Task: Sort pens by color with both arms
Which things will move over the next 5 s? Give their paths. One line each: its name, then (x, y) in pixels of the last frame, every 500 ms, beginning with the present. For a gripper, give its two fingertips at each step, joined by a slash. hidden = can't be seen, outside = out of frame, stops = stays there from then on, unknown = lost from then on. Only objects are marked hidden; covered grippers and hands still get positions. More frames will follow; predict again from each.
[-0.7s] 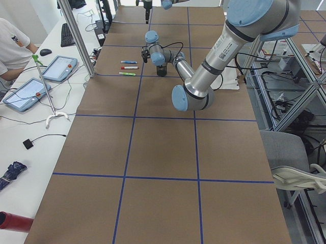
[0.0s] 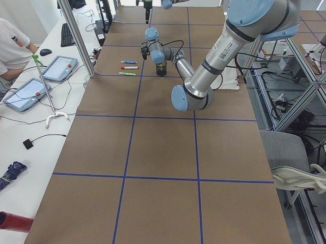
yellow marker pen: hidden hidden (139, 52) (125, 60) (120, 68) (122, 73) (124, 79) (126, 82) (126, 82) hidden hidden
robot's left gripper: (160, 63)/(160, 61) (155, 52)/(154, 50) (139, 48)/(138, 46) (129, 58)/(129, 56) (124, 66)/(124, 64) (124, 73)/(123, 71) (126, 77)/(126, 75) (128, 78)/(127, 74) (128, 72)/(129, 64) (124, 79)/(126, 72) (122, 107)/(127, 100)
robot's right gripper: (147, 24)/(148, 19) (147, 24)/(148, 19) (147, 23)/(148, 19) (147, 23)/(148, 18) (147, 23)/(148, 18) (147, 23)/(148, 18) (147, 23)/(148, 18) (147, 23)/(148, 18) (146, 23)/(147, 18) (144, 17)/(145, 13) (147, 14)/(148, 10)

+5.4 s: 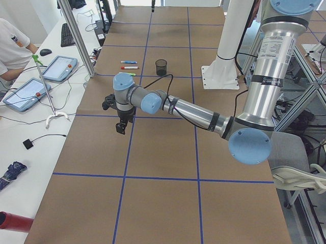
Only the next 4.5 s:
robot's left gripper: (123, 133)/(130, 123) (125, 141)/(132, 127) (126, 144)/(133, 129) (125, 153)/(133, 138) (125, 157)/(133, 141) stops

